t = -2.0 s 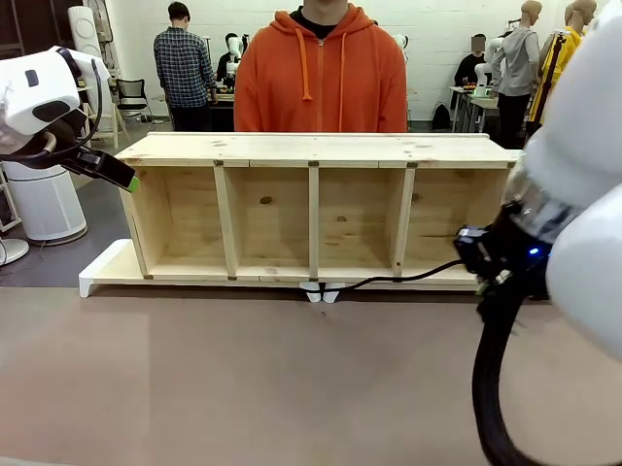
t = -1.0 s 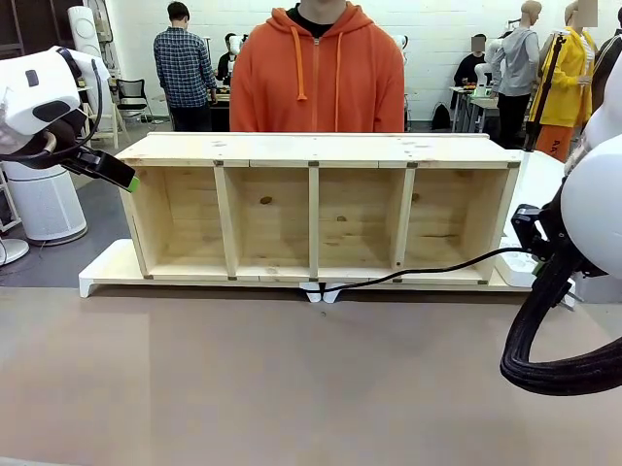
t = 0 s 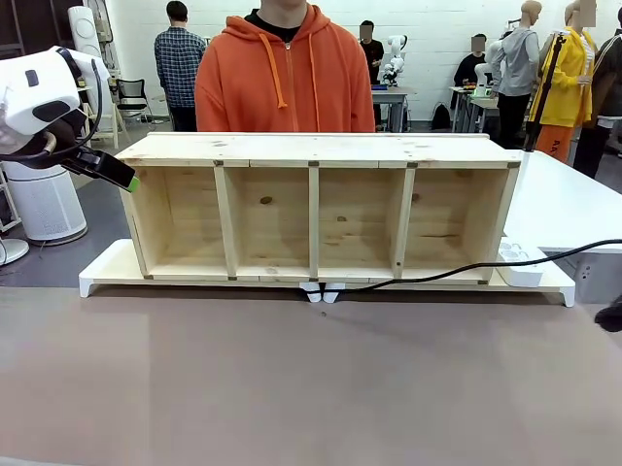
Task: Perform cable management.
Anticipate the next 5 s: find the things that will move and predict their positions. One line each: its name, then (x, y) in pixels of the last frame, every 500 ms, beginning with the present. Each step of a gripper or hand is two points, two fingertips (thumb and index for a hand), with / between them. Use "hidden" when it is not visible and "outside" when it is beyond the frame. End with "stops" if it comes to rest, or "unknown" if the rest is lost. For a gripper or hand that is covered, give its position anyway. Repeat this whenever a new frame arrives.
black power cable: (465, 269) (466, 273) (468, 255) (466, 257) (460, 253) (457, 256) (456, 261) (455, 264) (455, 258) (451, 251) (457, 262)
robot's right gripper: outside outside outside (615, 187)/(604, 184) (603, 169)/(593, 167) (583, 162)/(573, 160) (578, 167)/(569, 166) (576, 169)/(567, 168) (581, 157)/(571, 156) (582, 145)/(572, 145) (562, 148)/(552, 148)

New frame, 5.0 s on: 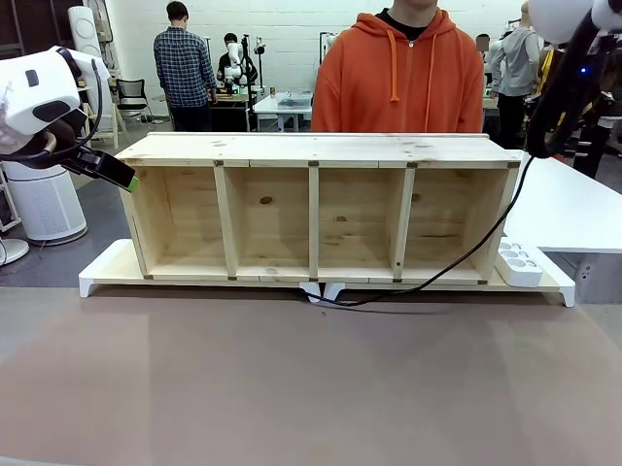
black power cable: (457, 262) (460, 261) (462, 258) (463, 256) (463, 256) (463, 256) (463, 254) (463, 260) (465, 272) (471, 281) (478, 299)
human hand: outside outside outside outside (558, 139)/(564, 157) (554, 143)/(552, 154) (553, 146)/(545, 153) (557, 156)/(547, 162) (567, 170)/(554, 176) (576, 169)/(564, 177) outside
robot's right gripper: (562, 148)/(552, 148) (561, 152)/(552, 153) (574, 153)/(564, 154) (573, 154)/(564, 154) (573, 154)/(564, 154) (573, 154)/(564, 154) (578, 154)/(561, 154) (591, 151)/(551, 153) stops

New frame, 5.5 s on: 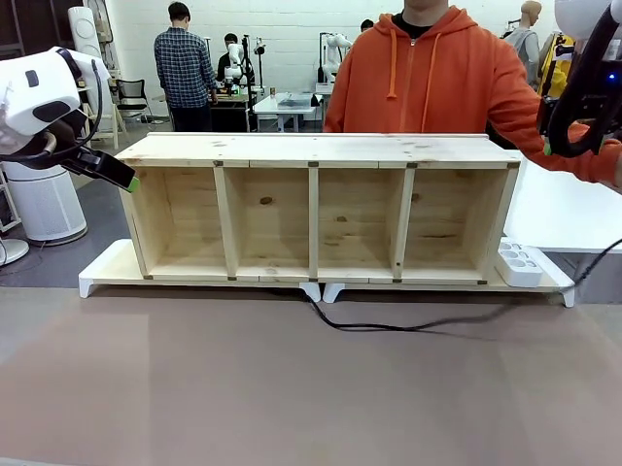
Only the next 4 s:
black power cable: (486, 317) (486, 325) (463, 324) (504, 311) (495, 313) stops
white power strip: (516, 262) (516, 262) (516, 262) (516, 262) (516, 262) (515, 262) (514, 262) (511, 262) (503, 261)
human hand: outside (605, 159)/(613, 178) outside (526, 199)/(536, 204) (511, 233)/(519, 244) (507, 242)/(516, 248) (506, 247)/(517, 248) (509, 207)/(514, 212) outside

